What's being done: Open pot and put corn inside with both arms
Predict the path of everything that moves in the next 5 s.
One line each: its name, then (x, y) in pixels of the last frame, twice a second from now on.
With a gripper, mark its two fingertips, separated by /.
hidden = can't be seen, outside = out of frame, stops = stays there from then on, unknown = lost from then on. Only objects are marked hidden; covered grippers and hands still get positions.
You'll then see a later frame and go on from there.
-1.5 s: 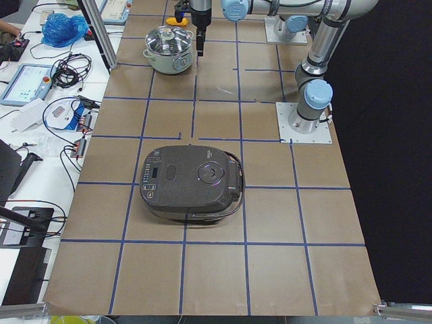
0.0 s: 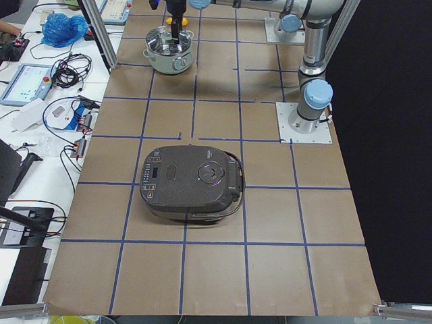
glass pot lid: (169, 40) (169, 40) (169, 40) (169, 40) (169, 39) (168, 35) (165, 55) (161, 83) (158, 110) (155, 115) (156, 117)
yellow corn cob: (177, 22) (177, 22) (177, 22) hidden hidden (176, 1) hidden hidden hidden hidden hidden
left gripper: (175, 43)/(175, 38) (169, 39)/(169, 34) (164, 34)/(164, 30) (166, 35)/(166, 31) (167, 34)/(167, 31) (166, 29)/(166, 25) (162, 50)/(163, 47) (159, 79)/(159, 75) (155, 107)/(156, 103) (153, 112)/(154, 108) (154, 105)/(154, 100)
right gripper: outside outside (175, 23)/(175, 19) (175, 16)/(175, 12) (174, 9)/(174, 6) (174, 5)/(174, 2) (173, 16)/(173, 12) (171, 30)/(171, 27) (169, 45)/(169, 41) (169, 50)/(169, 47) (172, 35)/(172, 31)

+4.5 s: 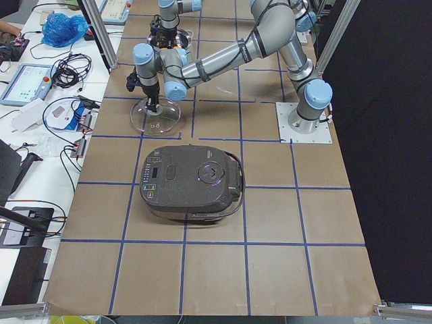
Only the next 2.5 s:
left gripper: (153, 113)/(154, 108) (154, 104)/(154, 99) (166, 78)/(167, 73) (182, 51)/(182, 46) (184, 51)/(185, 46) (186, 51)/(187, 46)
right gripper: (169, 51)/(169, 47) (172, 34)/(172, 30) outside outside outside outside

